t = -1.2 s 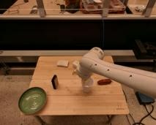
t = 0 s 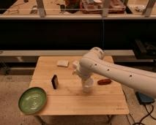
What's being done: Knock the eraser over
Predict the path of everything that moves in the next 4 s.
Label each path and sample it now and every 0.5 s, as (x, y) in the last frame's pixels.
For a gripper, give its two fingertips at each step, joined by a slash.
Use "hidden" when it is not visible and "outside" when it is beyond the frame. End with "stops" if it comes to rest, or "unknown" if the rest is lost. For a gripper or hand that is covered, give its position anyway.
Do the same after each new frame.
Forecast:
robot's right gripper: (83, 84)/(72, 74) (82, 84)/(72, 75) (70, 82)/(64, 77) (65, 79)/(60, 74) (63, 77)/(58, 73) (62, 76)/(57, 72) (61, 75)/(56, 71) (59, 73)/(53, 69) (54, 75)/(49, 71)

